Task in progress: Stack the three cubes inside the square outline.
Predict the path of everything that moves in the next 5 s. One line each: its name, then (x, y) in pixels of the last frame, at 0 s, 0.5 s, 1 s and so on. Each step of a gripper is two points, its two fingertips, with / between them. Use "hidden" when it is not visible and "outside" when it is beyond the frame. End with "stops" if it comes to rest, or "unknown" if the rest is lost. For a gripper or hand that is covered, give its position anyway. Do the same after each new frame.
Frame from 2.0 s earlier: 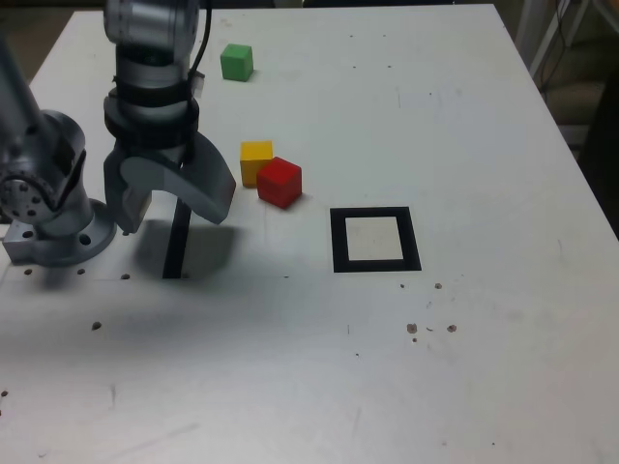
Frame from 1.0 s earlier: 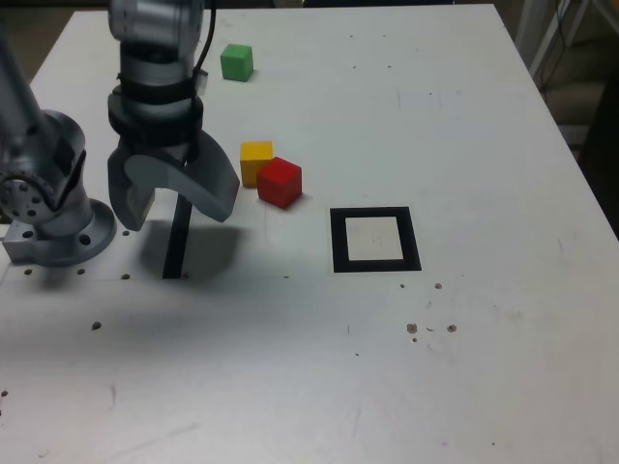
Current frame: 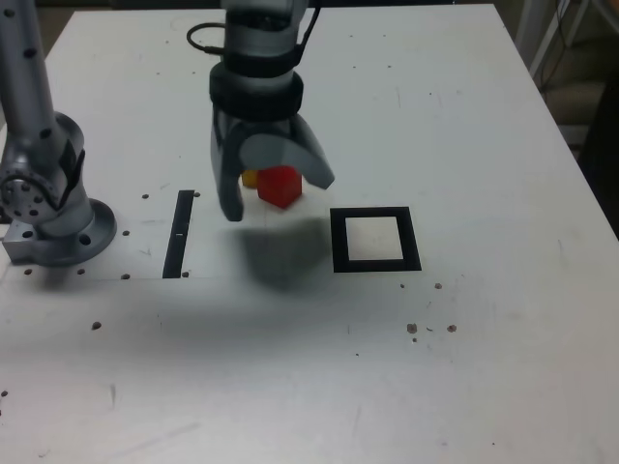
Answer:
red cube: (280, 182) (280, 182) (280, 182) (280, 182) hidden hidden hidden (308, 181) (338, 188) (359, 205) (371, 218)
gripper: (315, 209)/(234, 210) (335, 203)/(267, 222) (321, 204)/(262, 221) (329, 197)/(277, 213) (309, 205)/(282, 213) (302, 206)/(282, 212) (303, 208)/(282, 214) (325, 210)/(299, 214) (357, 217)/(326, 215) (371, 239)/(341, 235) (379, 253)/(349, 248)

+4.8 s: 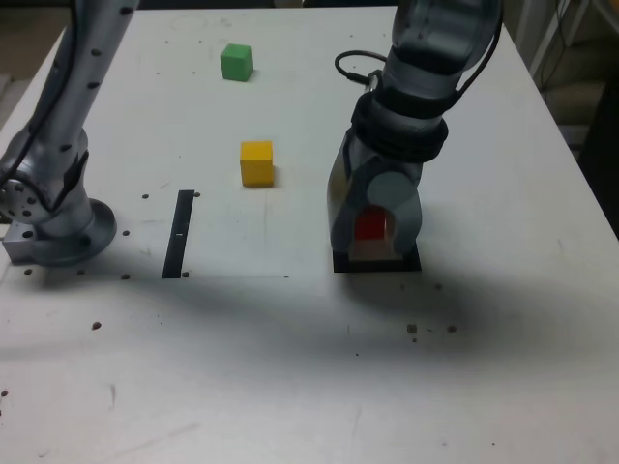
red cube: (368, 215) (375, 223) (380, 228) stops
yellow cube: (257, 163) (257, 163) (257, 163) (257, 163) (257, 163) (257, 163) (257, 163) (254, 163) (254, 163) (273, 159) (304, 152)
gripper: (377, 249)/(347, 244) (429, 262)/(355, 250) (424, 265)/(345, 250) (396, 205)/(313, 199) (318, 156)/(237, 148) (279, 161)/(205, 149) (273, 177)/(213, 163) (254, 179)/(229, 173) (260, 180)/(236, 175) (273, 178)/(249, 173) (295, 165)/(268, 158)

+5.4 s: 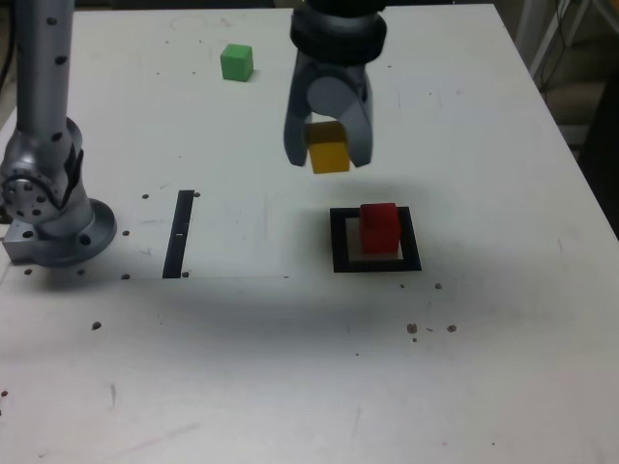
yellow cube: (328, 147) (370, 178) (379, 193) (382, 200) stops
gripper: (340, 167)/(310, 162) (382, 200)/(352, 194) (389, 214)/(359, 208) (435, 226)/(354, 207) (430, 192)/(347, 178) (379, 129)/(301, 123) (316, 104)/(244, 95) (278, 70)/(210, 54) (269, 62)/(208, 42) (259, 74)/(204, 55) (238, 79)/(215, 71)

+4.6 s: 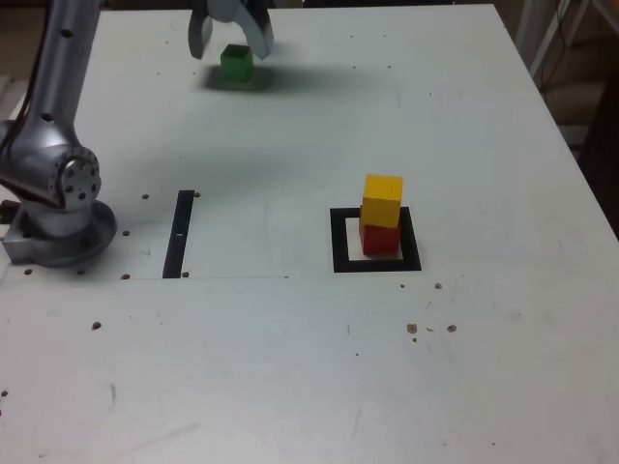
green cube: (237, 62) (236, 63) (234, 64) (248, 57) (269, 66) (297, 94) (325, 118) (356, 145) (380, 167) (390, 173) (391, 172)
gripper: (257, 78)/(206, 59) (239, 82)/(216, 74) (244, 85)/(221, 77) (263, 78)/(239, 71) (284, 88)/(257, 81) (313, 120)/(282, 112) (347, 145)/(313, 136) (378, 176)/(343, 166) (425, 199)/(363, 183) (450, 206)/(362, 183) (423, 171)/(331, 154)

